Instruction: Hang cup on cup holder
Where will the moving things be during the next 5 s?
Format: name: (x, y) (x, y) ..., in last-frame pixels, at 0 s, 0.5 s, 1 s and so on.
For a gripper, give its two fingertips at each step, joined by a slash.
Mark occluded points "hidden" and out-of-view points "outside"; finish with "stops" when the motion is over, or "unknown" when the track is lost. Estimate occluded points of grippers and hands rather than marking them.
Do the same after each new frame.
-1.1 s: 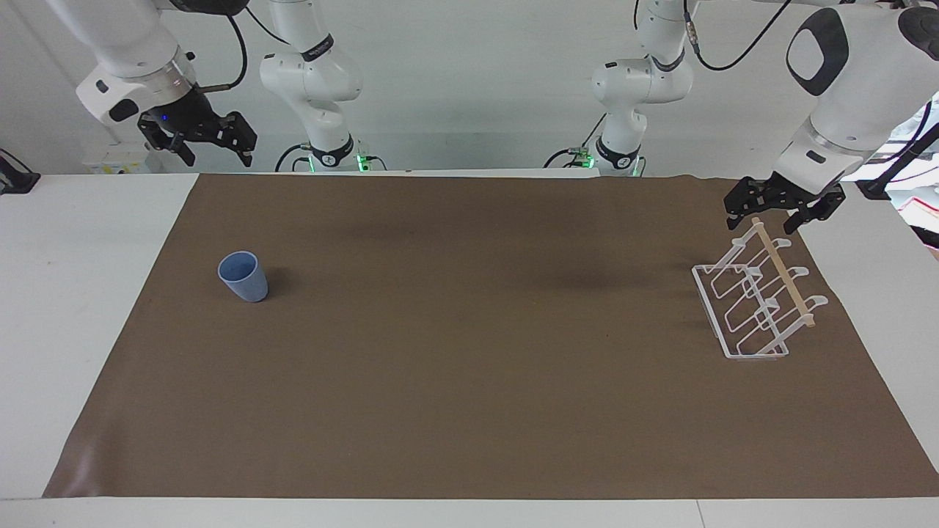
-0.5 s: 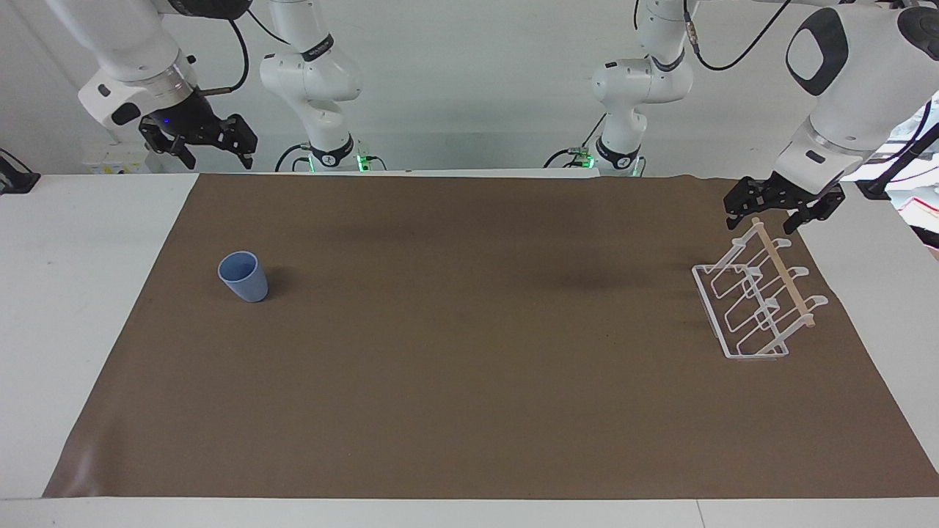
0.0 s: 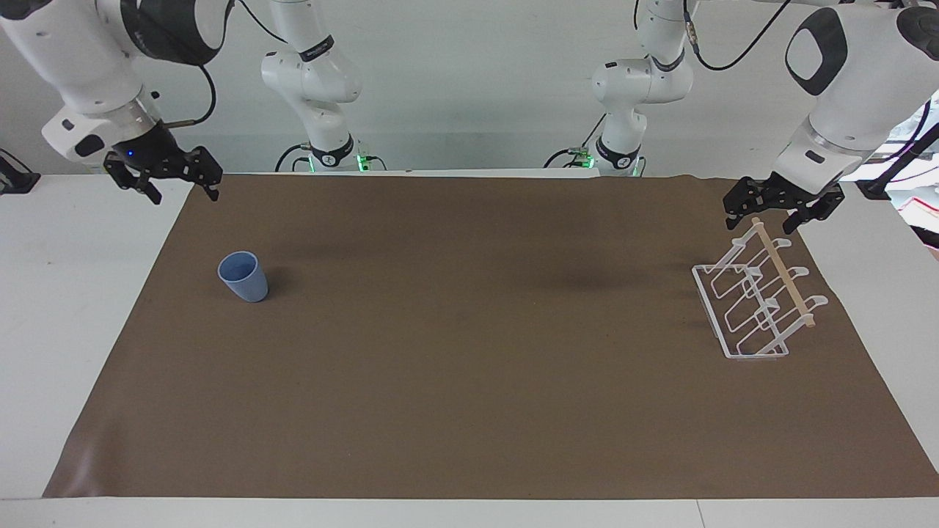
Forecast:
blue plastic cup: (244, 276) (244, 276) (244, 276) (246, 274) (260, 264) (319, 237) (412, 212) (481, 200) (518, 194) (530, 191) (530, 191)
robot's left gripper: (734, 223)/(788, 227) (732, 224)/(785, 227) (719, 220)/(770, 222) (719, 219)/(770, 220) (718, 222)/(767, 218) (699, 239)/(735, 219) (651, 246)/(652, 210) (599, 228)/(587, 187) (557, 208)/(550, 168) (542, 212)/(539, 173) (543, 222)/(540, 187)
robot's right gripper: (162, 200)/(215, 197) (182, 254)/(227, 249) (206, 270)/(242, 266) (225, 275)/(242, 272) (237, 267)/(239, 266) (318, 242)/(320, 241) (401, 222)/(402, 221) (473, 206)/(474, 205) (509, 198)/(510, 197) (521, 198)/(522, 197) (520, 199)/(521, 198)

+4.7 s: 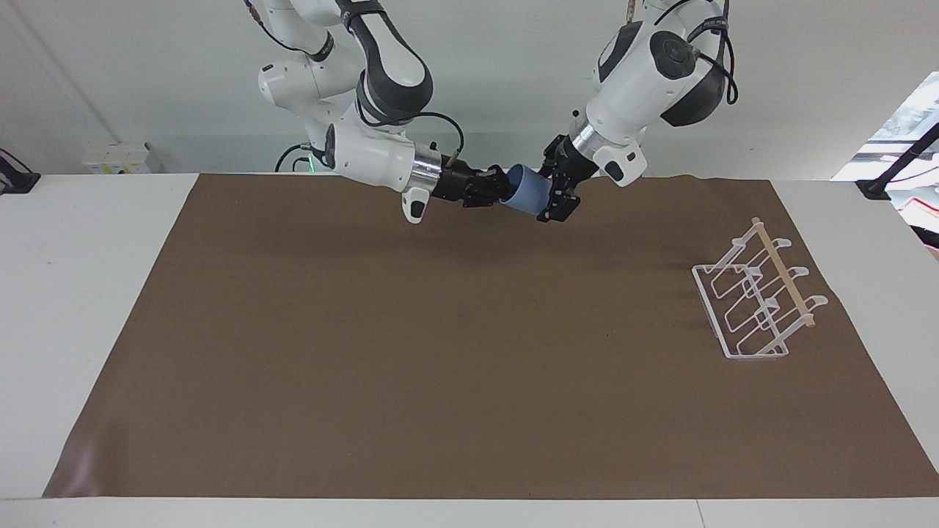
blue plastic cup: (530, 191) (531, 191) (534, 189) (553, 200) (619, 227) (687, 263) (731, 276) (768, 287) (779, 290) (774, 292) (764, 309)
robot's left gripper: (543, 218)/(540, 180) (542, 220)/(540, 193) (541, 219)/(542, 193) (563, 226)/(562, 201) (646, 250)/(644, 224) (713, 280)/(715, 251) (768, 288)/(767, 257) (806, 304)/(799, 270) (822, 300)/(812, 268) (811, 298)/(800, 267) (816, 312)/(801, 268)
robot's right gripper: (520, 199)/(522, 197) (521, 198)/(522, 197) (518, 200)/(523, 197) (459, 234)/(480, 219) (321, 260)/(354, 250) (236, 240)/(282, 234) (159, 164)/(215, 166) (157, 151)/(212, 154) stops

